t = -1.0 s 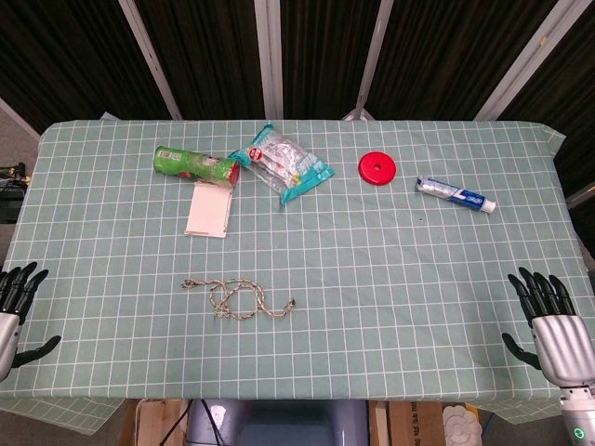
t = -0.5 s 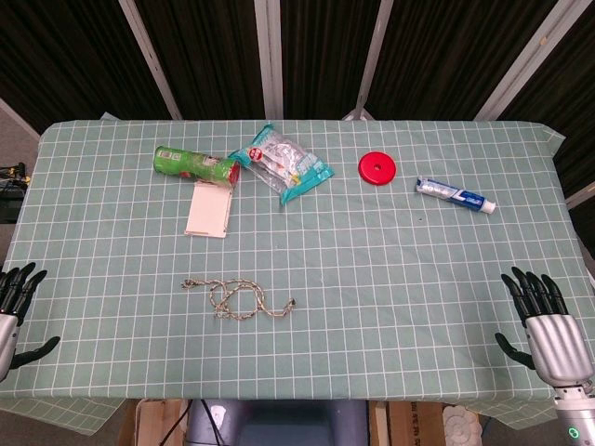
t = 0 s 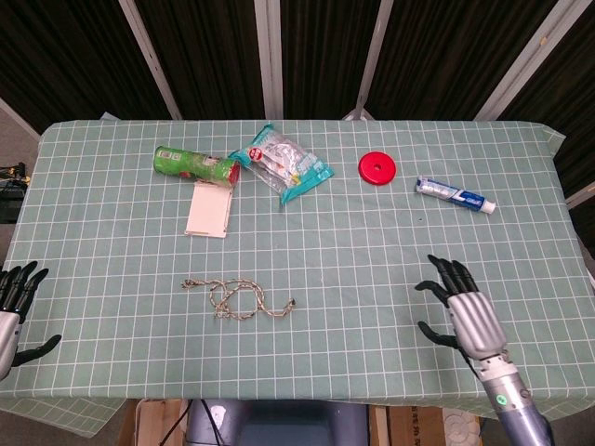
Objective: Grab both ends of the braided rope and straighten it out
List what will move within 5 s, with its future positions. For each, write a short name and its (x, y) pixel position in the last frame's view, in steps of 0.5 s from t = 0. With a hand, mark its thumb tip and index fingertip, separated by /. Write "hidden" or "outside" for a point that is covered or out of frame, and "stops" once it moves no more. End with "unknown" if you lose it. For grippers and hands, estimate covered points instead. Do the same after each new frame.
left robot hand: (61, 336)/(47, 269) (61, 336)/(47, 269) (61, 335)/(47, 268) (61, 334)/(47, 266) (63, 333)/(48, 265) (64, 332)/(48, 265) (64, 332)/(48, 265) (65, 333)/(50, 265) (68, 333)/(54, 265) (117, 304)/(120, 264) (163, 285)/(168, 265)
right robot hand: (419, 322)/(416, 288) (344, 324)/(341, 306) (310, 328)/(308, 315) (295, 325)/(294, 313) (287, 323)/(287, 313) (284, 319)/(284, 312) (282, 319)/(283, 313) (280, 319)/(281, 315) (278, 318)/(280, 314) (288, 317)/(289, 314) (301, 313)/(304, 310)

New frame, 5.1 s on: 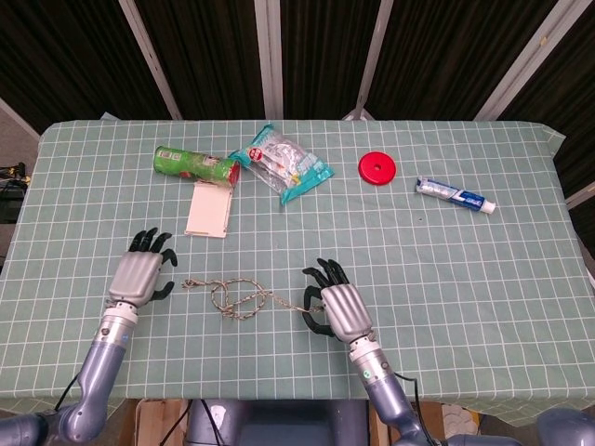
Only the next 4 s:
braided rope: (245, 298) (247, 298) (248, 298) (251, 297) (256, 292) (265, 285) (281, 292) (290, 294) (293, 294)
left robot hand: (172, 282)/(176, 266) (194, 283)/(196, 274) (203, 283)/(204, 278) (205, 282)/(206, 279) (182, 276)/(183, 273) (116, 280)/(116, 276) (109, 296)/(109, 292) (114, 304)/(112, 283) (108, 312)/(105, 263)
right robot hand: (304, 312)/(307, 309) (306, 312)/(309, 309) (308, 312)/(311, 309) (313, 310)/(315, 307) (338, 300)/(340, 297) (417, 280)/(420, 277) (453, 287)/(456, 284) (462, 290)/(466, 273) (471, 290)/(476, 249)

